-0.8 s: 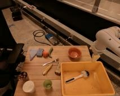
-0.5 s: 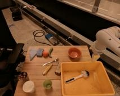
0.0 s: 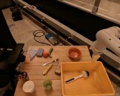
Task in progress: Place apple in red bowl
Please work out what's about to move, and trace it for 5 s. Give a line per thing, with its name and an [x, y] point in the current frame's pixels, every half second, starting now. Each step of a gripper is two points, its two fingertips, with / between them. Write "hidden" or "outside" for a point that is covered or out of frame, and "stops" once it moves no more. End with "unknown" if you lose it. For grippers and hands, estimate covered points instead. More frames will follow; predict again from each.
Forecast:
robot's right gripper: [92, 62]/[90, 50] [92, 62]/[90, 50] [92, 62]/[90, 50] [93, 62]/[90, 49] [84, 54]/[80, 42] [78, 53]/[74, 41] [75, 53]/[70, 41] [63, 54]/[57, 43] [57, 55]/[52, 44] [56, 55]/[51, 44] [52, 54]/[47, 44]

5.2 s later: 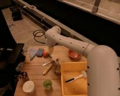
red apple: [46, 54] [46, 54] [46, 54] [46, 54] [46, 54] [46, 54] [47, 52] [54, 47] [65, 48] [74, 51] [77, 54]
robot's right gripper: [50, 54]/[46, 45] [47, 55]/[43, 46] [47, 55]/[43, 46] [47, 55]/[44, 46] [47, 57]/[44, 49] [45, 59]/[43, 52] [45, 55]/[45, 53] [53, 49]/[52, 48] [63, 48]/[63, 48] [74, 52]/[75, 50] [76, 57]/[77, 50]

